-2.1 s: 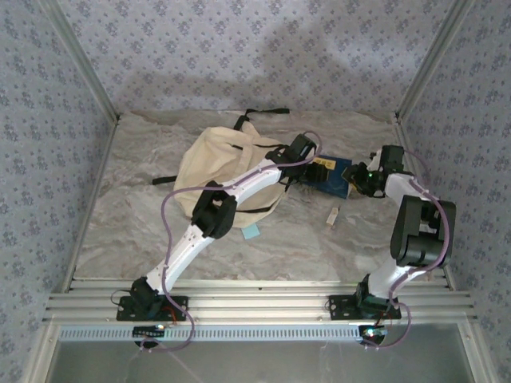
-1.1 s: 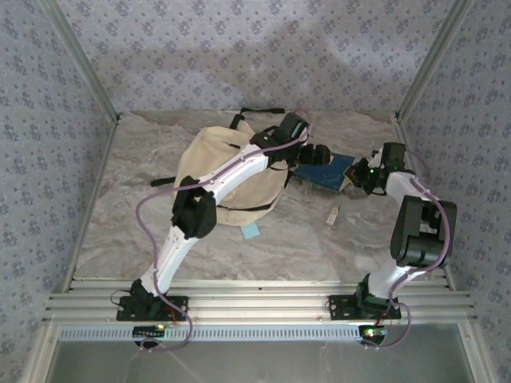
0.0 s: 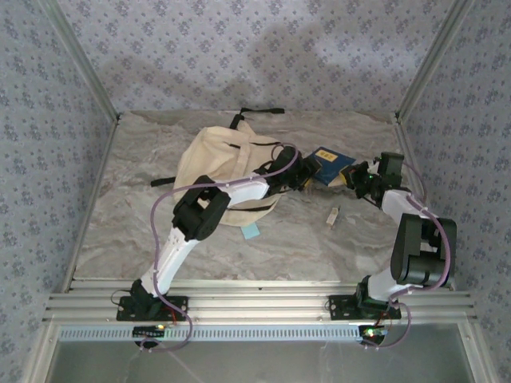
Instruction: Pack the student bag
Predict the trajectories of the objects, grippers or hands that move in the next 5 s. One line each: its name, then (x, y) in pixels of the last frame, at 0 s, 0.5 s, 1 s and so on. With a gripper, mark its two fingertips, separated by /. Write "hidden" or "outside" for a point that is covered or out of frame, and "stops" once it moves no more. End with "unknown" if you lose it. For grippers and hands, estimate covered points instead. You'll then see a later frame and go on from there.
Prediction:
dark blue book with yellow label: (329, 166) (326, 164) (312, 144) (306, 143) (308, 143) (315, 142) (338, 153) (346, 162) (346, 164) (333, 165) (314, 168)
robot's left gripper: (310, 179)/(318, 168) (316, 166)/(316, 165) (305, 148)/(306, 147) (295, 148)/(295, 147) (290, 146)/(290, 145) (283, 165)/(295, 149) (269, 161)/(293, 160) (267, 184)/(283, 191) (267, 178)/(280, 183) (265, 178)/(265, 178) (248, 152)/(248, 152)
robot's right gripper: (340, 172)/(341, 173) (340, 171)/(341, 177) (327, 158)/(334, 180) (307, 150)/(311, 171) (309, 151)/(309, 154) (322, 152)/(322, 154) (348, 161)/(349, 162) (352, 173)/(354, 175) (353, 173)/(354, 175) (347, 173)/(348, 175) (310, 177)/(311, 178)

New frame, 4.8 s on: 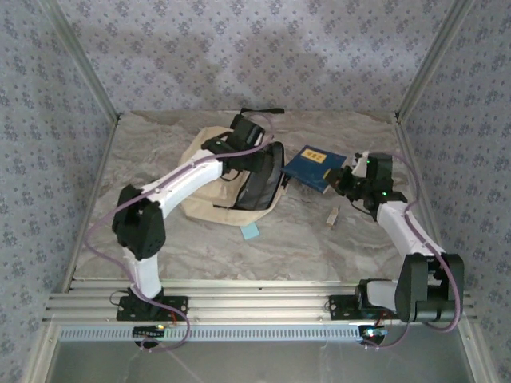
robot's left gripper: (254, 160)/(255, 160) (247, 153)/(248, 153) (252, 150)/(252, 150) (257, 153)/(257, 153) (255, 154)/(256, 154) (248, 153)/(257, 153) (209, 166)/(232, 162) (177, 190)/(198, 178) (173, 200)/(192, 186) (179, 201)/(191, 191) (188, 189)/(188, 188)
robot's right gripper: (324, 176)/(326, 177) (290, 172)/(291, 173) (268, 172)/(269, 173) (248, 165)/(249, 166) (236, 167)/(241, 172) (278, 154)/(286, 162) (268, 176)/(280, 178) (212, 206)/(220, 200) (217, 207)/(223, 201) (220, 205)/(220, 204) (241, 202)/(241, 202)

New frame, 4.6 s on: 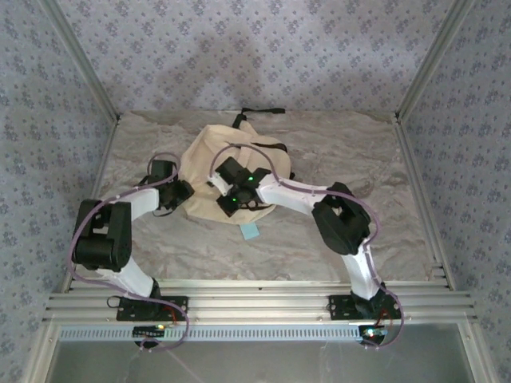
robot's left gripper: (181, 199)/(189, 192) (188, 188)/(188, 187) (187, 181)/(187, 180) (182, 183)/(196, 172) (201, 183)/(211, 174) (209, 190)/(214, 185) stops
robot's right gripper: (224, 205)/(224, 204) (250, 200)/(250, 200) (294, 186)/(295, 186) (261, 186)/(272, 187) (251, 186)/(261, 189) (250, 190)/(260, 193) (240, 193)/(247, 195) (243, 191)/(244, 191) (256, 188)/(256, 188) (265, 200)/(266, 201) (247, 181)/(253, 182)

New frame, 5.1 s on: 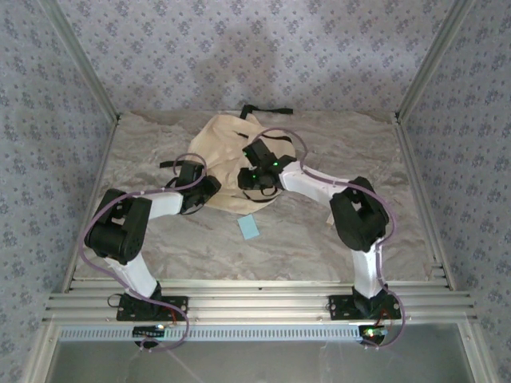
beige backpack: (239, 164) (239, 164) (239, 164) (240, 159) (240, 158) (237, 156) (236, 155) (236, 155) (235, 155) (231, 156) (230, 157)
robot's left gripper: (211, 192)/(217, 185) (211, 192)/(217, 185) (210, 191)/(217, 185) (207, 187)/(213, 180) (205, 185)/(216, 174) (216, 185)/(226, 170) (229, 187)/(233, 175) (234, 185)/(234, 185) (227, 185)/(227, 185) (219, 188)/(220, 187) (220, 193)/(220, 193)
robot's right gripper: (242, 183)/(249, 182) (242, 193)/(249, 191) (246, 196)/(246, 195) (265, 191)/(266, 191) (266, 188)/(267, 188) (243, 173)/(243, 173) (242, 173)/(243, 173) (249, 179)/(249, 180) (283, 164)/(284, 164) (269, 161)/(270, 161) (231, 180)/(235, 179)

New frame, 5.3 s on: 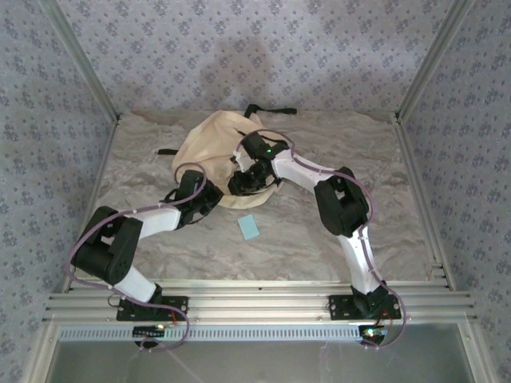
beige backpack: (229, 158) (229, 159) (231, 158) (228, 157) (228, 157) (228, 157) (228, 157) (226, 157) (224, 157) (224, 158) (240, 161)
robot's left gripper: (221, 194)/(221, 193) (220, 195)/(220, 194) (221, 190)/(222, 190) (211, 191)/(212, 190) (209, 193)/(217, 180) (222, 197)/(222, 196) (222, 197)/(222, 196) (212, 190)/(212, 190) (199, 195)/(203, 190) (191, 202)/(202, 190) (199, 180)/(209, 168)
robot's right gripper: (231, 193)/(238, 192) (238, 193)/(238, 193) (254, 189)/(255, 189) (275, 177)/(276, 177) (242, 183)/(248, 183) (234, 191)/(242, 193) (236, 191)/(237, 191) (274, 181)/(274, 181) (266, 172)/(282, 175) (272, 168)/(272, 168) (258, 185)/(259, 185)

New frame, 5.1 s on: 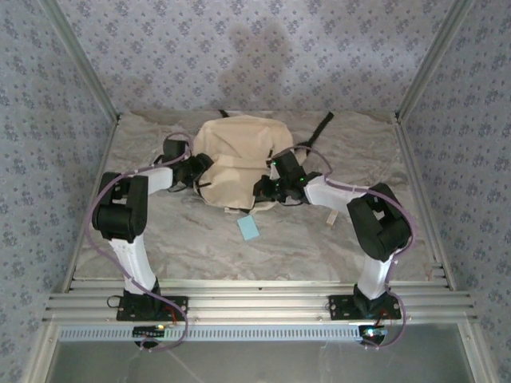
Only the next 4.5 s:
beige backpack: (244, 162) (252, 166) (257, 169) (256, 170) (256, 170) (256, 170) (257, 170) (259, 169) (257, 169) (253, 168)
robot's left gripper: (201, 176)/(211, 164) (212, 180)/(220, 171) (207, 171)/(216, 161) (202, 180)/(211, 170) (197, 184)/(204, 173) (199, 183)/(207, 173) (215, 177)/(215, 177) (216, 179)/(216, 179) (210, 176)/(211, 175) (203, 171)/(203, 171)
robot's right gripper: (254, 193)/(255, 193) (248, 170)/(262, 171) (235, 171)/(254, 169) (221, 181)/(233, 179) (212, 191)/(222, 189) (216, 194)/(216, 194) (217, 193)/(218, 193) (233, 201)/(234, 201) (242, 207)/(243, 207) (276, 208)/(277, 208)

